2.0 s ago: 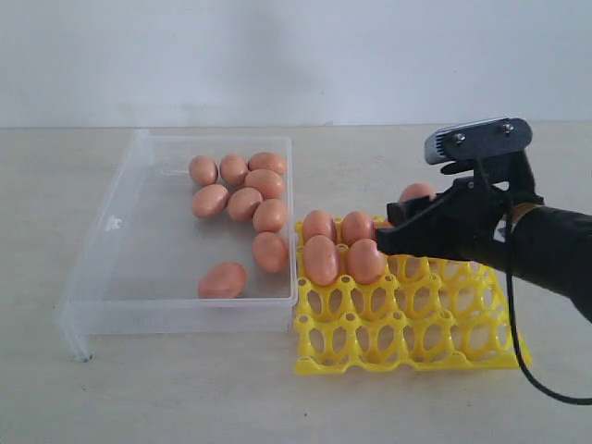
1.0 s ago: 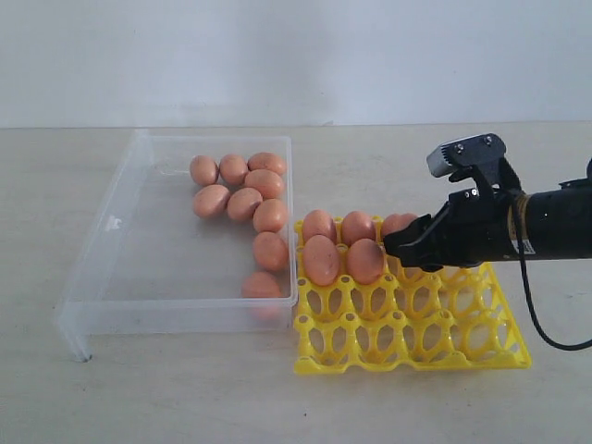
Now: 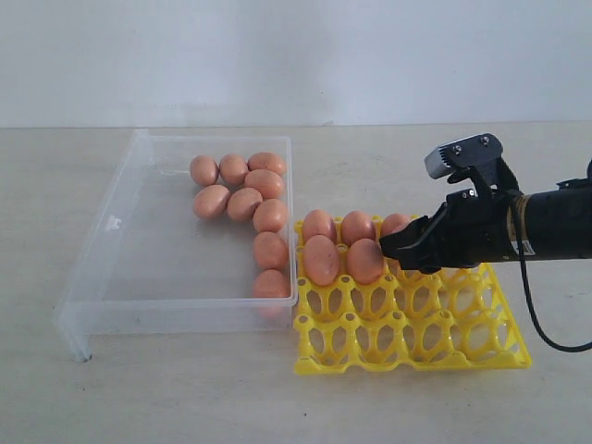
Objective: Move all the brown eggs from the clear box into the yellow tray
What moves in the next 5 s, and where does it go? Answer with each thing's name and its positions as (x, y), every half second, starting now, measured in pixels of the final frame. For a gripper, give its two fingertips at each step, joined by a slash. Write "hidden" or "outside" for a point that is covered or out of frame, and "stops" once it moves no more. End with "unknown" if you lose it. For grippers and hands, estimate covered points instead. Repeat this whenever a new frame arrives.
brown egg: (406, 240) (407, 262) stops
brown egg: (270, 252) (270, 252) (270, 252) (270, 252) (270, 252) (270, 252) (270, 252) (270, 252) (224, 223) (147, 177) (71, 130)
robot's right gripper: (382, 245)/(412, 232) (378, 249)/(419, 230) (352, 139)/(373, 140) outside (271, 74)/(271, 74) (211, 194)/(221, 188) (232, 263)/(265, 239) (243, 246)/(275, 222) (246, 267)/(278, 244) (187, 238)/(223, 215) (29, 156)/(81, 131)

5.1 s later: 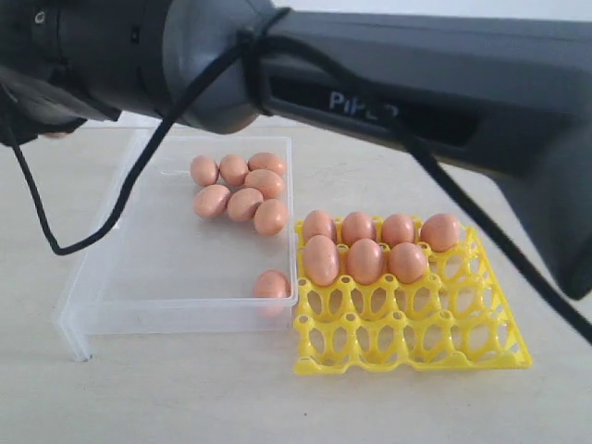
brown egg: (56, 120) hidden (391, 106) (417, 164) (449, 237) (455, 252) (454, 248) (452, 244) (449, 251) (448, 261) (448, 261)
robot's right gripper: (15, 115)/(70, 93) (18, 123)/(77, 100) (317, 63)/(354, 66) (441, 205)/(466, 191) (442, 245)/(468, 239) (441, 249)/(468, 241) (442, 252)/(467, 237) (440, 245)/(464, 230) (439, 248)/(463, 234) (435, 249)/(467, 232) (434, 229)/(465, 221)

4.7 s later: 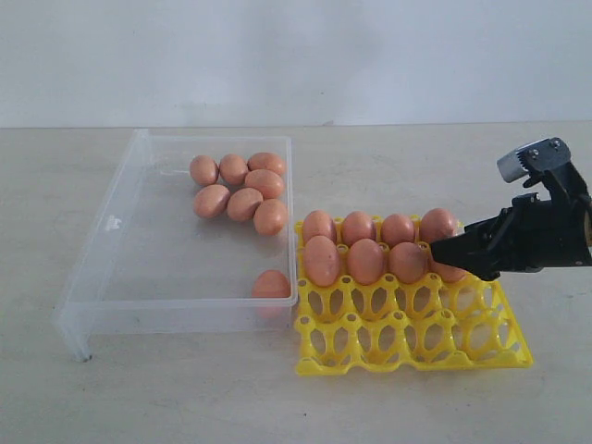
brown egg: (244, 204) (244, 204) (244, 204) (244, 204) (244, 204) (244, 204) (243, 204) (241, 204) (236, 207) (225, 214) hidden
brown egg: (270, 216) (270, 216) (270, 216) (270, 216) (270, 216) (270, 216) (269, 219) (267, 223) (263, 230) (258, 239) (265, 233)
brown egg: (211, 201) (211, 201) (211, 201) (211, 201) (211, 201) (211, 201) (206, 199) (197, 196) (191, 194) hidden hidden
robot's right gripper: (435, 249)/(468, 232) (428, 201)/(430, 200) (336, 132)/(337, 131) (261, 143)/(261, 143) (205, 179)/(205, 179) (212, 173)/(212, 173) (189, 183)/(236, 172) (215, 184)/(259, 189) (218, 202)/(253, 207) (159, 208)/(198, 194) (105, 169)/(152, 145)

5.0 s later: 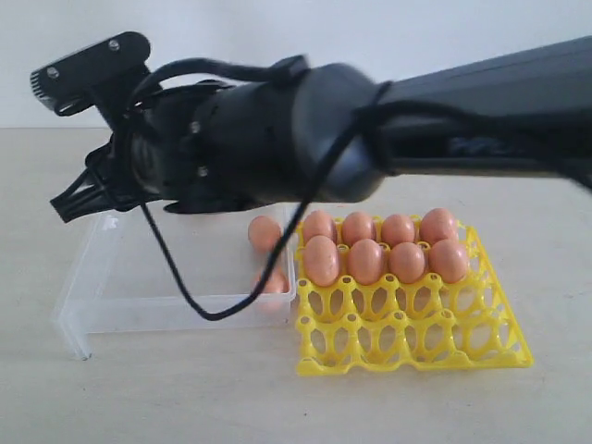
brown egg: hidden hidden hidden (361, 169) (338, 236) (314, 302) (314, 298) (316, 297) (319, 298) stops
robot's right gripper: (105, 169)/(152, 145) (287, 14)/(337, 1) outside (497, 73)/(514, 85) (285, 294)/(309, 261) (302, 323)/(326, 292) (303, 314)/(328, 284) (290, 290)/(319, 258) (339, 218)/(341, 217) (352, 264)/(352, 264) (337, 305)/(337, 305)

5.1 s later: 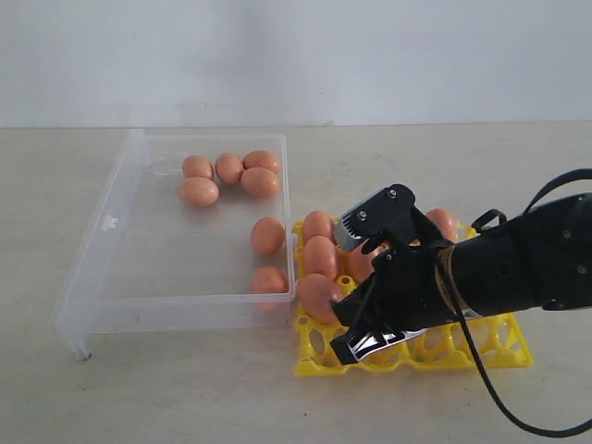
brown egg: (321, 298) (318, 300) (320, 300) (320, 300) (320, 300) (323, 300) (326, 300) (331, 300) stops
brown egg: (269, 289) (269, 289) (269, 289) (269, 289) (269, 289) (265, 290) (258, 286) (238, 257) (193, 160) (142, 40) hidden
yellow egg tray: (405, 298) (403, 300) (403, 300) (403, 300) (403, 300) (406, 299) (409, 298) (414, 297) stops
robot's right gripper: (338, 312)/(338, 312) (322, 266)/(322, 265) (230, 177)/(230, 177) (251, 192)/(251, 192) (214, 270)/(248, 249) (225, 279)/(277, 259) (232, 294)/(283, 277) (239, 302)/(278, 289) (143, 160)/(190, 137) outside outside

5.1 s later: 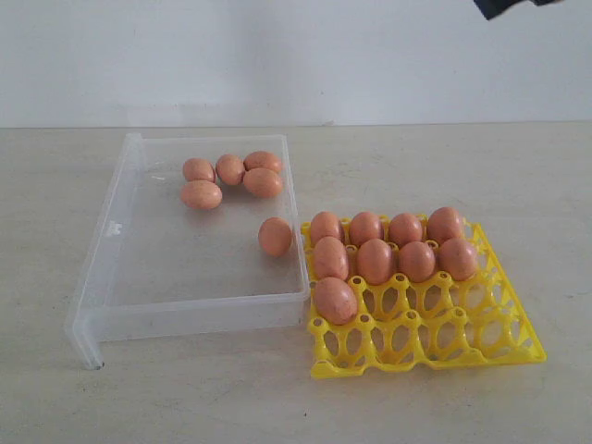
brown egg: hidden (590, 34) (423, 198) (416, 228) (399, 221) (379, 249) (382, 258) (383, 264) (377, 259) (374, 256) (374, 264)
robot's right gripper: outside outside (393, 180)/(405, 179) (394, 239)/(421, 234) (375, 214)/(406, 191) (337, 242)/(360, 221) (363, 270)/(388, 248) (358, 267)/(383, 247) (353, 259)/(379, 241) (349, 260)/(373, 240) (346, 270)/(368, 247)

